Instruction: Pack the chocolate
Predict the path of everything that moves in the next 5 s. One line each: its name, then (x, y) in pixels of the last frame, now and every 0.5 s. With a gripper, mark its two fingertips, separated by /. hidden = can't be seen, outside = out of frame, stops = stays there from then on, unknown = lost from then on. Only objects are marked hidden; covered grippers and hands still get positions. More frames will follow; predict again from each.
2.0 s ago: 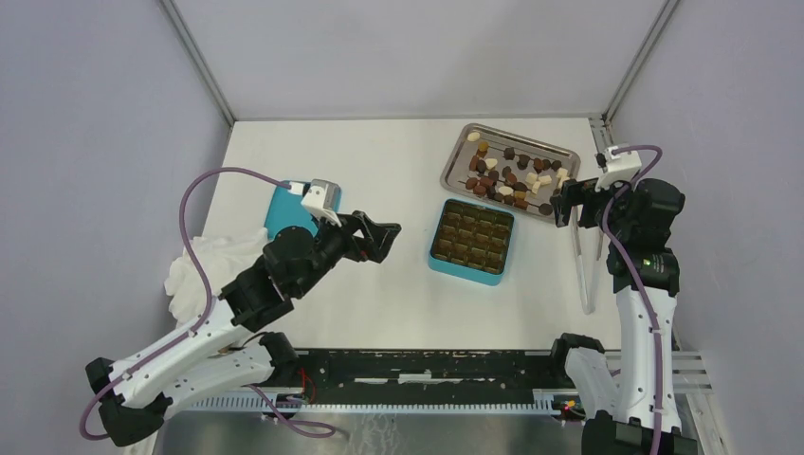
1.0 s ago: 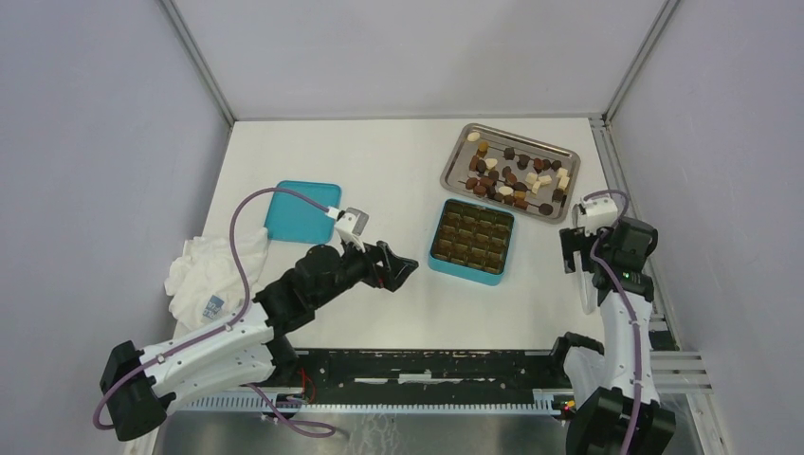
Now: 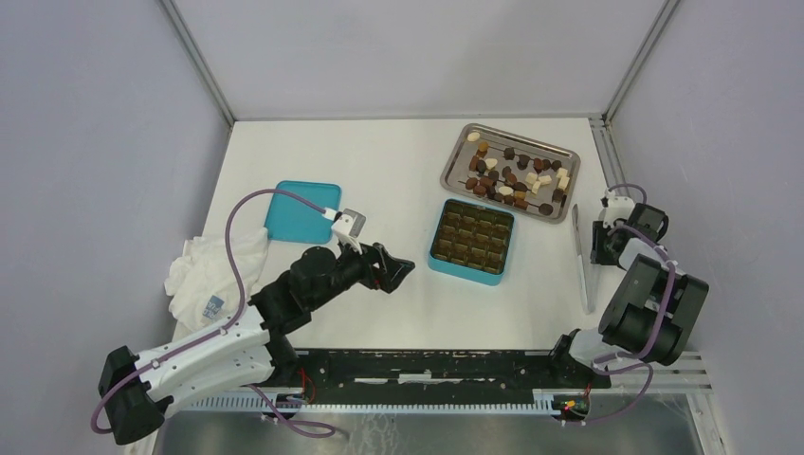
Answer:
metal tongs with white handle: (587, 258) (592, 256) (589, 242) (541, 205) (521, 189) (513, 188) (508, 193) (506, 196) (488, 195) (463, 205) (459, 214)
robot's left gripper: (388, 251)/(413, 262) (398, 254)/(417, 266) (413, 249)/(428, 268) (437, 237)/(446, 262) (482, 232)/(492, 265) (502, 206)/(514, 242) (521, 208)/(526, 227) (526, 229)/(526, 229) (504, 208)/(504, 208) (464, 218)/(464, 218) (471, 238)/(471, 238)
robot's right gripper: (593, 255)/(604, 255) (599, 253)/(599, 253) (592, 236)/(593, 236) (544, 204)/(544, 204) (519, 189)/(519, 189) (512, 190)/(512, 190) (509, 195)/(509, 194) (504, 197)/(504, 196) (503, 206)/(507, 194) (501, 234)/(508, 196) (480, 242)/(484, 211)

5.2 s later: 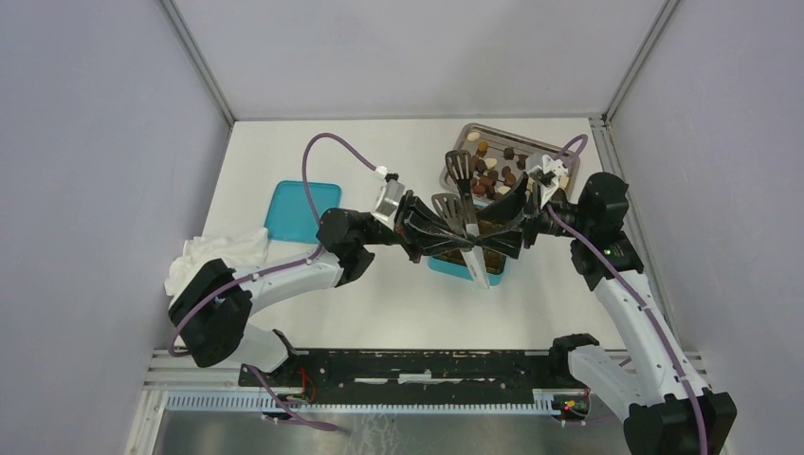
metal tongs with white handle: (464, 217) (455, 208) (444, 197) (437, 188) (444, 186) (456, 190) stops
robot's left gripper: (475, 240)/(475, 240) (478, 232)/(478, 232) (469, 218)/(469, 218) (449, 202)/(449, 202) (455, 199)/(455, 199) (467, 196)/(467, 196) (465, 193)/(465, 193) (463, 190)/(463, 190) stops
robot's right gripper: (474, 238)/(477, 213) (468, 224)/(469, 221) (469, 231)/(474, 206) (469, 242)/(470, 211) (460, 244)/(463, 216) (457, 238)/(457, 211) (458, 235)/(456, 211) (458, 233)/(455, 211) (457, 233)/(455, 214) stops

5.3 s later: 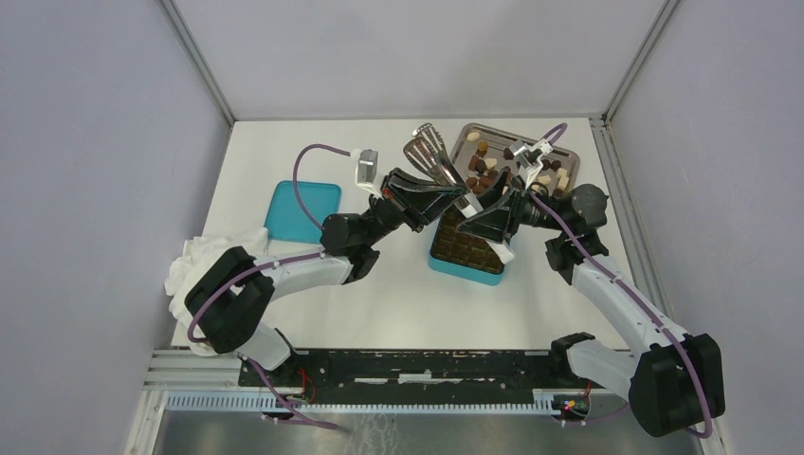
metal tongs with white handle: (455, 189) (457, 189) (468, 186) (473, 186) (464, 184) (462, 187) stops
robot's left gripper: (464, 186)/(464, 186) (458, 183)/(459, 197) (419, 192)/(426, 211) (417, 209)/(432, 230) (443, 189)/(448, 221) (466, 176)/(467, 206) (477, 177)/(476, 204) (480, 187)/(479, 193) stops
robot's right gripper: (455, 225)/(453, 212) (458, 223)/(456, 212) (468, 218)/(469, 208) (472, 218)/(473, 209) (467, 220)/(465, 211) (465, 224)/(462, 215) (463, 224)/(461, 216) (462, 224)/(460, 218) (461, 218)/(460, 208) stops

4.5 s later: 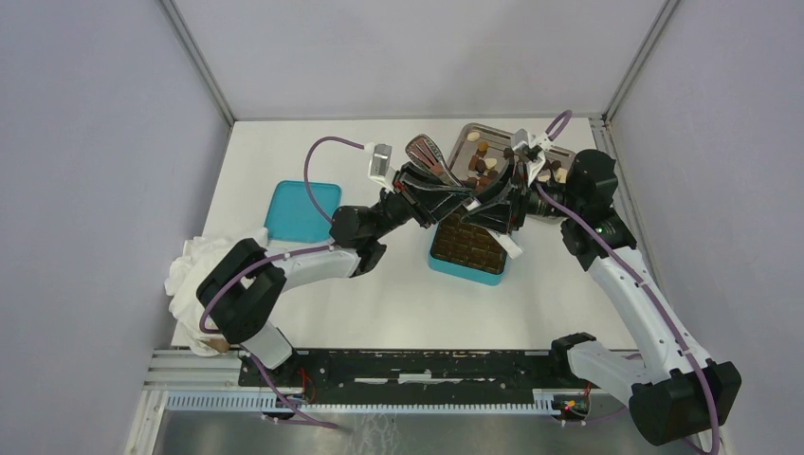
metal tongs with white handle: (460, 192) (460, 192) (460, 192) (463, 194) (474, 194) (498, 190) (523, 187) (535, 186) (542, 192) (559, 199) (567, 204)
robot's left gripper: (475, 185)/(475, 189) (476, 186)/(476, 190) (476, 186)/(476, 190) (476, 183)/(475, 193) (446, 201)/(447, 223) (420, 205)/(437, 218) (425, 179)/(444, 178) (430, 180)/(445, 181) (412, 195)/(427, 195) (363, 164)/(392, 171) (330, 222)/(362, 231)
robot's right gripper: (461, 217)/(461, 205) (459, 216)/(459, 209) (459, 220)/(459, 211) (459, 219)/(459, 214) (466, 219)/(466, 210) (478, 214)/(480, 206) (518, 197)/(523, 191) (525, 202)/(531, 197) (527, 209)/(534, 204) (564, 204)/(575, 199) (575, 222)/(585, 216)

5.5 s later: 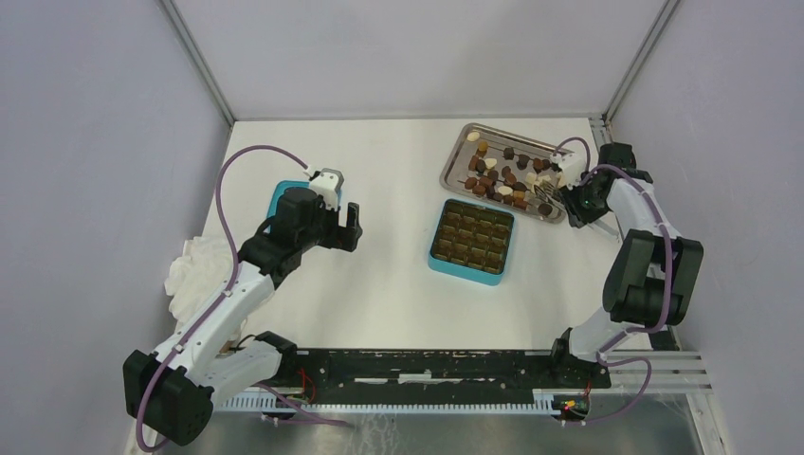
metal tongs with white handle: (575, 209) (574, 204) (572, 201) (570, 197) (565, 195) (536, 206) (506, 217) (503, 218) (502, 218) (505, 216) (551, 202)
white chocolate piece: (544, 180) (544, 180) (544, 180) (543, 179) (540, 177) hidden hidden hidden hidden hidden (451, 212)
robot's right gripper: (572, 223)/(582, 217) (570, 218)/(580, 212) (568, 213)/(578, 207) (568, 210)/(577, 205) (569, 206)/(578, 200) (542, 208)/(550, 200) (503, 228)/(508, 220) (501, 232)/(506, 223) (499, 234)/(505, 224) (499, 234)/(506, 224) (547, 217)/(557, 211)

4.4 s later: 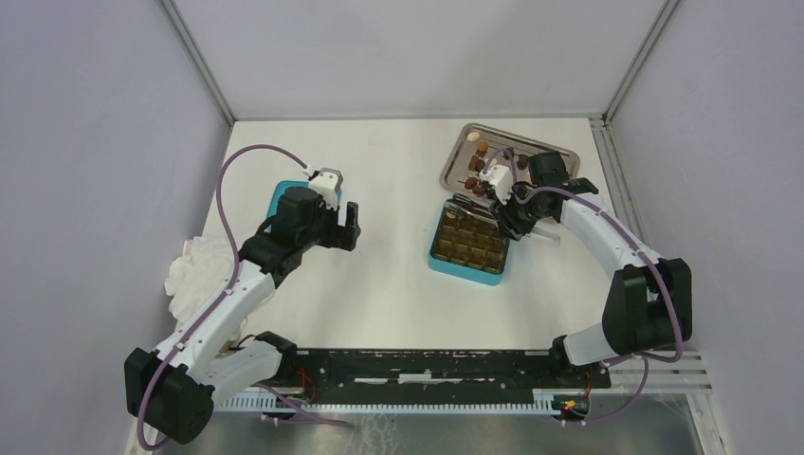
metal tongs with white handle: (500, 219) (543, 203) (586, 197) (577, 194) (573, 190) (569, 186) (564, 184) (541, 197) (518, 224) stops
dark chocolate piece: (521, 165) (521, 165) (521, 165) (521, 165) (521, 165) (521, 165) (521, 165) hidden (468, 206) stops
robot's right gripper: (499, 234)/(506, 224) (540, 218)/(549, 211) (579, 208)/(589, 202) (572, 208)/(582, 202) (563, 204)/(572, 199) (561, 203)/(569, 198) (565, 196)/(573, 191) (532, 214)/(537, 207) (516, 236)/(521, 230) stops

